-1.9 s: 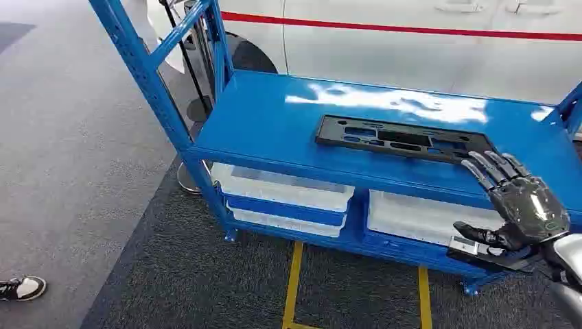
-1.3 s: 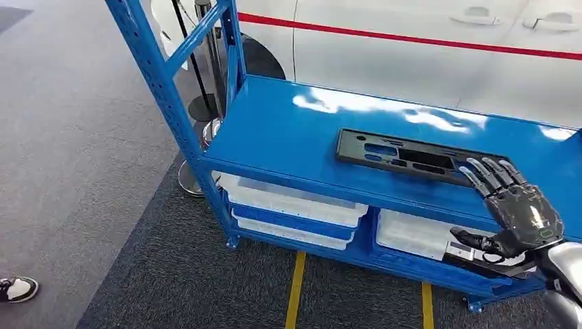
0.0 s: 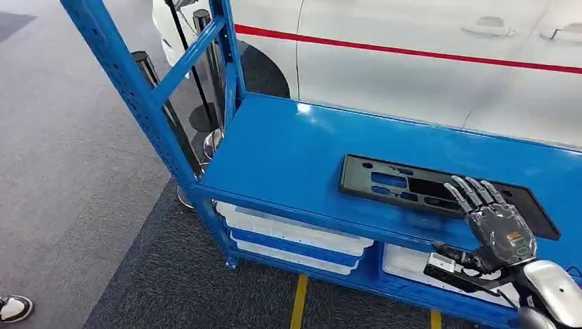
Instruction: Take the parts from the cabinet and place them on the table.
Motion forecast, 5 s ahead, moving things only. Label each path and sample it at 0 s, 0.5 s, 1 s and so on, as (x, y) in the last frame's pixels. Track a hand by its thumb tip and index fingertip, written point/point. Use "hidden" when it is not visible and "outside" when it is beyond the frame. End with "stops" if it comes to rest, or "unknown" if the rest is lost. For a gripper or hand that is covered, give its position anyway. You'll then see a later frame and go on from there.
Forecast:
black license plate holder: (447, 195) (452, 209) (456, 223) (459, 229) (461, 230) (467, 233) (479, 219) (501, 213) (510, 218) (512, 221) (514, 223)
right robot hand: (434, 244)/(446, 185) (430, 248)/(438, 189) (427, 252)/(430, 193) (430, 251)/(429, 204) (438, 247)/(431, 219) (445, 246)/(435, 220) (462, 238)/(455, 211) (491, 242)/(483, 214) (503, 248)/(495, 218) (506, 251)/(498, 222) (508, 253)/(500, 225)

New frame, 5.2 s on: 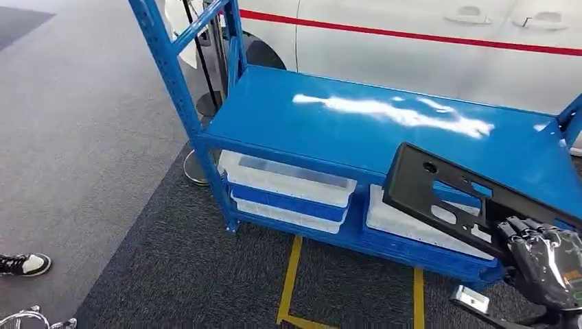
black license plate holder: (515, 224) (520, 224) (518, 224) (525, 222) (534, 220) (543, 218) (555, 215) (542, 201) (540, 199) (535, 192) (519, 184)
right robot hand: (509, 254)/(501, 226) (515, 256)/(508, 227) (510, 256)/(503, 226) (518, 254)/(511, 224) (529, 252)/(522, 222) (539, 250)/(533, 221) (554, 249)/(548, 219) (540, 234)/(532, 203) (537, 231)/(530, 200) (533, 226)/(525, 194) (518, 218)/(510, 186)

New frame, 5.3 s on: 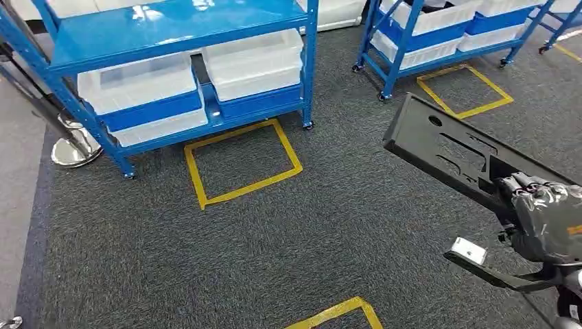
black license plate holder: (509, 179) (484, 171) (494, 172) (536, 171) (557, 172) (561, 174) (568, 177) (577, 184) (580, 188) (580, 191) (564, 211)
right robot hand: (509, 213)/(502, 181) (481, 204)/(473, 174) (489, 205)/(481, 175) (530, 208)/(525, 178) (552, 212)/(547, 180) (558, 215)/(554, 182) (567, 218)/(561, 185) (576, 223)/(572, 191) (580, 228)/(579, 197) (581, 233)/(581, 202) (560, 239)/(563, 209)

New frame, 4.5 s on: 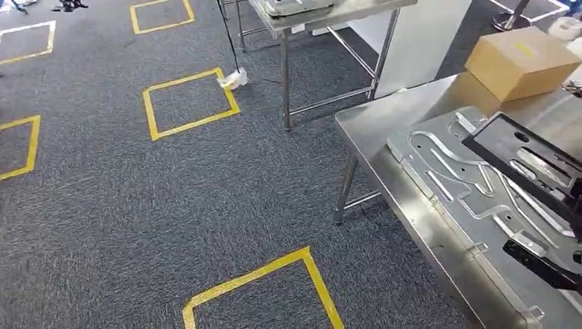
black license plate holder: (580, 191) (564, 211) (542, 222) (538, 222) (537, 222) (539, 220) (540, 220) (545, 223) (563, 241) (578, 254) hidden
right robot hand: (581, 233)/(581, 202) (560, 239)/(563, 209) (536, 248)/(537, 218) (532, 250)/(537, 222) (510, 246)/(520, 197) (478, 221)/(493, 152) (460, 221)/(482, 154) (439, 226)/(466, 158) (408, 247)/(429, 173) (380, 267)/(395, 191) (365, 286)/(375, 218)

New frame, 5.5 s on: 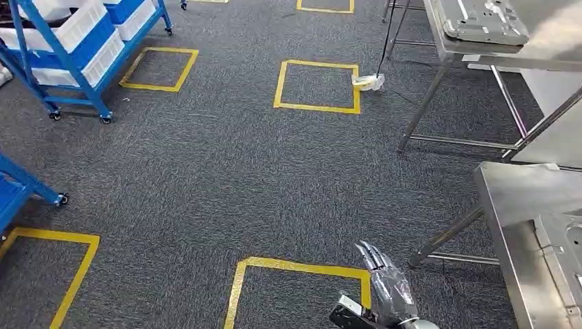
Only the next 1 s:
robot's right hand: (372, 279) outside outside

